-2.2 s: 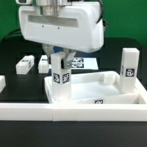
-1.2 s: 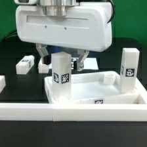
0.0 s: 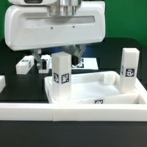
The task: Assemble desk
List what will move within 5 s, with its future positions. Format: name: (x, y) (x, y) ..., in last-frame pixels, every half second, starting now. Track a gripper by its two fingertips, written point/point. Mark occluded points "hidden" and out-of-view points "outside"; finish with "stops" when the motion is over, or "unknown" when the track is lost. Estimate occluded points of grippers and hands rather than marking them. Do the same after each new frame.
white desk top: (92, 90) (91, 90) (91, 90) (94, 92) (96, 93) (96, 93) (96, 93) (96, 93) (96, 93) (95, 93) (95, 93)
white desk leg: (129, 71) (129, 71) (128, 72) (132, 75) (135, 77) stops
gripper: (45, 68)/(72, 64) (52, 67)/(65, 65) (50, 66)/(64, 66) (53, 66)/(64, 67) (56, 64)/(62, 68) (53, 63)/(65, 70) (49, 65)/(74, 69) (47, 66)/(77, 68) (45, 68)/(76, 66) (54, 67)/(68, 67) (53, 66)/(66, 67)

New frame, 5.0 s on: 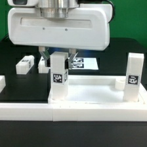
gripper: (53, 66)/(66, 67) (51, 65)/(64, 67) (49, 50)/(74, 53) (73, 46)/(96, 50) (73, 47)/(96, 51) (74, 48)/(96, 52) (84, 49)/(103, 54) (85, 52)/(93, 58) (87, 54)/(91, 62) (83, 65)/(86, 74) (81, 71)/(84, 81)

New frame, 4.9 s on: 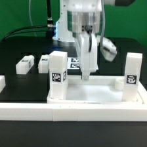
white desk top: (94, 93) (94, 93) (94, 93) (95, 93) (92, 89) (89, 87) (85, 85) (84, 84) (83, 82) (82, 80) (94, 79)
white desk leg: (58, 75) (58, 75) (58, 75) (60, 77) (61, 76) (64, 76) (73, 76) (85, 75) (96, 71) (104, 67) (120, 65)
white desk leg: (132, 77) (132, 77) (132, 77) (134, 76) (131, 73) (128, 69) (124, 64) (120, 59) (113, 54) (104, 50) (105, 49)
gripper: (82, 69)/(85, 78) (77, 77)/(80, 88) (77, 80)/(79, 84) (77, 81)/(77, 82) (74, 79)/(75, 80) (65, 78)/(66, 79) (60, 77)/(61, 78) (58, 79)/(60, 80) (57, 79)/(59, 80) (56, 80)/(58, 80) (67, 82)/(70, 82)

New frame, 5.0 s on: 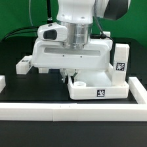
white desk top: (94, 79) (88, 78) (90, 77) (85, 76) (79, 75) (80, 76) (86, 78) (87, 82) (88, 86) (90, 88) (92, 90)
white desk leg: (120, 65) (117, 61) (121, 58) (118, 56) (112, 53) hidden hidden hidden hidden hidden hidden
white desk leg: (105, 49) (90, 46) hidden hidden (61, 48) (55, 51) (55, 53) (54, 56) (54, 58) (57, 59) (61, 60)
gripper: (67, 82)/(70, 82) (66, 82)/(68, 82) (72, 83)/(74, 83) (81, 84)/(83, 83) (80, 84)/(81, 83) (95, 84)/(95, 83) (98, 85)/(98, 84) (102, 93)/(102, 92) (101, 94)/(100, 92) (110, 102)/(110, 100) (110, 100)/(110, 99)

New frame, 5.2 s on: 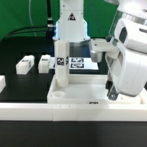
gripper: (111, 95)/(110, 92) (108, 83)/(104, 71) (95, 73)/(94, 62) (72, 72)/(86, 64) (59, 69)/(82, 67) (25, 66)/(55, 66) (16, 67)/(46, 66) (2, 63)/(29, 63) (1, 64)/(27, 64) (7, 57)/(29, 57) (11, 56)/(30, 57)

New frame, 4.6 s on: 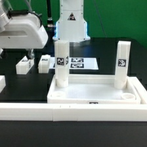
gripper: (7, 57)/(28, 57) (14, 56)/(32, 57) (18, 56)/(36, 57) (24, 54)/(41, 56) (28, 54)/(44, 56) (29, 52)/(45, 53) (29, 53)/(46, 55) (35, 55)/(51, 56) (35, 56)/(52, 57) (35, 56)/(52, 57) (37, 59)/(53, 61)

